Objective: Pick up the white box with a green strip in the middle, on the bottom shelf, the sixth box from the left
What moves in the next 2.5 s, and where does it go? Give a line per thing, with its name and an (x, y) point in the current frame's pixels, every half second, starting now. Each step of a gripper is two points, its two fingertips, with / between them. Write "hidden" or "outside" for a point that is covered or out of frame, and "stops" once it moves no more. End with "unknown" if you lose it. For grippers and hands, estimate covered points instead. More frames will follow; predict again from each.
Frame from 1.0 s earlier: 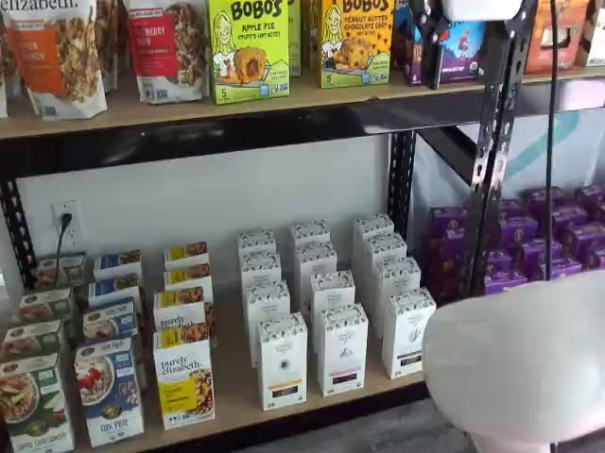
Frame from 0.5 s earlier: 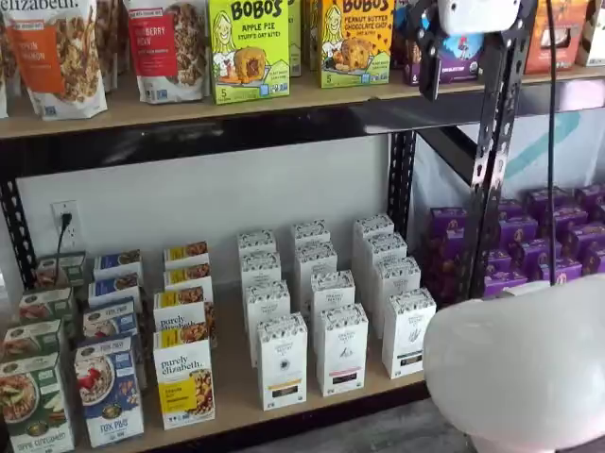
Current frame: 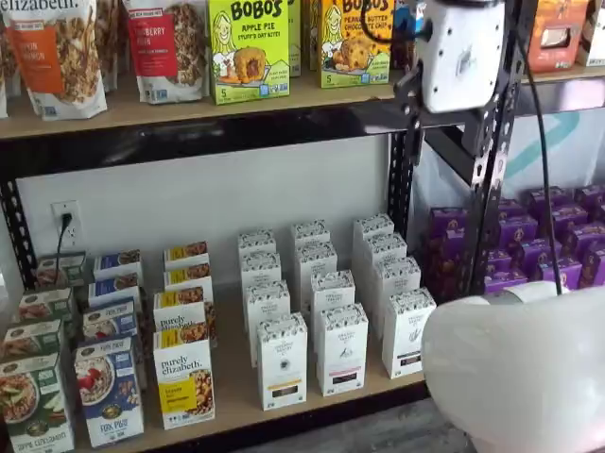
robot gripper: (415, 164)/(472, 157) (401, 215)/(453, 204) (393, 260)/(440, 249) (389, 296)/(434, 286) (395, 316)/(440, 307) (403, 335)/(447, 326)

